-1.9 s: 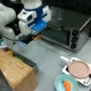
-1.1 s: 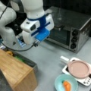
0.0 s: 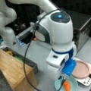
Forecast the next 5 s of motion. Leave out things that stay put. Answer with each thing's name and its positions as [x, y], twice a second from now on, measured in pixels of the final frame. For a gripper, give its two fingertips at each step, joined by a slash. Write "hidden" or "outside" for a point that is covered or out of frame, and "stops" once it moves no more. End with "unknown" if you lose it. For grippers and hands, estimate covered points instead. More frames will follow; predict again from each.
gripper: [60, 77]/[68, 67] [64, 82]/[71, 71] [64, 85]/[71, 74] [61, 88]/[68, 77] [60, 89]/[67, 78] [61, 88]/[68, 77] [62, 89]/[69, 78] outside/[69, 81] outside/[69, 82] outside/[69, 81] [62, 89]/[67, 82]

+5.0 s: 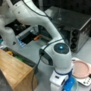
orange toy carrot: hidden [67, 87] [68, 86] [70, 84] [74, 80] [77, 76] [80, 72] [82, 70] [82, 70] stops
gripper: [62, 89]/[67, 82] [63, 88]/[66, 83] [64, 87]/[66, 83] [65, 83]/[68, 79] [69, 79]/[72, 75] [74, 74]/[77, 69] [77, 69]/[80, 65] [77, 69]/[80, 65] [77, 69]/[80, 65] [76, 72]/[81, 64] [76, 72]/[81, 63]

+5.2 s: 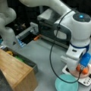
gray drawer: [20, 60] [20, 60] [20, 60] [20, 60] [20, 60] [20, 60] [20, 60] [20, 60] [21, 60] [24, 58] [25, 57]
yellow toy bell pepper: [9, 54] [9, 54] [9, 54] [9, 54] [9, 54] [9, 54] hidden hidden hidden [14, 51] [15, 51]
green toy cucumber: [19, 60] [19, 60] [19, 60] [19, 60] [19, 60] [19, 60] [19, 60] [19, 60] [20, 59] [23, 57] [25, 56]
gripper: [75, 68]/[81, 59] [68, 55]/[75, 46] [51, 53]/[60, 45] [35, 51]/[44, 43] [19, 51]/[29, 42] [18, 52]/[27, 44] [21, 56]/[29, 48] [22, 58]/[30, 49] [23, 57]/[31, 49] [28, 53]/[36, 46] [30, 51]/[37, 45]

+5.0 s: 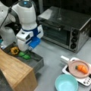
gripper: [30, 51]/[37, 45] [28, 52]/[36, 45] [25, 54]/[33, 47] [25, 54]/[33, 47] [25, 54]/[33, 47] [25, 54]/[33, 47] [25, 54]/[33, 47] [25, 54]/[33, 47] [25, 54]/[33, 46] [25, 54]/[33, 46] [27, 50]/[36, 43]

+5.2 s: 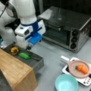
gripper: [31, 49]/[39, 42] [39, 51]/[47, 44] [46, 55]/[54, 47] [56, 62]/[65, 53] [68, 66]/[77, 58] [69, 66]/[77, 58] [70, 67]/[78, 58] [71, 69]/[78, 60] [74, 72]/[80, 64] [76, 72]/[82, 63] [76, 72]/[82, 63]

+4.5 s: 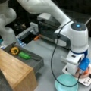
orange toy carrot: [82, 69] [82, 69] [82, 69] [82, 69] [82, 69] hidden [81, 67] [80, 65] [78, 61] [72, 55] [64, 51]
gripper: [76, 72]/[82, 63] [76, 72]/[82, 63] [76, 72]/[82, 64] [76, 73]/[82, 64] [77, 73]/[83, 65] [79, 71]/[81, 68] [79, 70]/[82, 67] [77, 66]/[79, 62] [73, 63]/[74, 58] [72, 59]/[70, 54] [67, 56]/[63, 52]

